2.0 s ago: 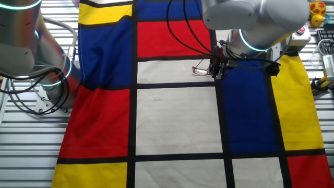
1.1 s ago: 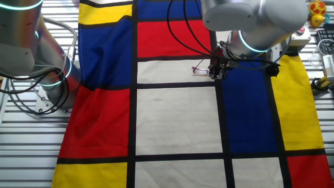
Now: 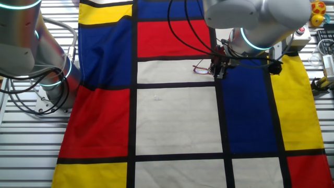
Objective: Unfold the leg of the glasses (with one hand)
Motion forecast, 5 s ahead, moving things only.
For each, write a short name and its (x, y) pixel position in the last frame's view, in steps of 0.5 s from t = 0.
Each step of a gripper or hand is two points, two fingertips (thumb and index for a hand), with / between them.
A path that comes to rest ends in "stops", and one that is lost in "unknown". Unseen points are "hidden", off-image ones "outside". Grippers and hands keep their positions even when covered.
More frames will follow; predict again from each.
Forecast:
red-framed glasses: (209, 68) (210, 68) (211, 67) (212, 67) (212, 66) (213, 66) (214, 66) (215, 66) (217, 66) (220, 67) (221, 67)
robot hand: (210, 68)/(212, 72) (211, 68)/(213, 71) (211, 67)/(214, 70) (212, 66)/(215, 69) (213, 65)/(215, 68) (213, 64)/(216, 67) (215, 64)/(217, 67) (216, 63)/(218, 66) (218, 63)/(220, 66) (220, 63)/(222, 65) (221, 62)/(223, 65)
gripper: (211, 72)/(211, 73) (211, 72)/(211, 72) (213, 70)/(213, 70) (214, 69)/(214, 70) (215, 69)/(215, 69) (216, 68)/(216, 68) (218, 67)/(218, 68) (218, 67)/(218, 68) (220, 67)/(220, 68) (223, 67)/(223, 68) (223, 66)/(223, 66)

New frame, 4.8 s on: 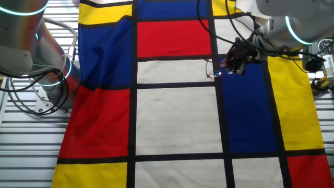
robot hand: (221, 63)/(223, 65) (222, 61)/(224, 64) (222, 59)/(224, 62) (222, 57)/(225, 60) (222, 55)/(224, 58) (221, 54)/(224, 57) (223, 54)/(225, 56) (222, 54)/(224, 56) (223, 56)/(226, 58) (225, 58)/(227, 61) (226, 58)/(228, 62)
gripper: (223, 67)/(223, 68) (224, 66)/(224, 66) (225, 64)/(225, 64) (225, 62)/(225, 62) (224, 59)/(224, 60) (224, 59)/(224, 59) (225, 58)/(225, 58) (225, 59)/(225, 59) (226, 60)/(226, 61) (228, 62)/(228, 63) (229, 64)/(228, 64)

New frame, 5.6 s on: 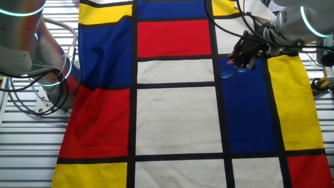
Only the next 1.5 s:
robot hand: (228, 56)/(229, 63) (231, 53)/(231, 62) (228, 50)/(229, 55) (225, 47)/(226, 51)
gripper: (230, 62)/(230, 63) (233, 58)/(232, 63) (229, 54)/(228, 58) (226, 52)/(226, 52)

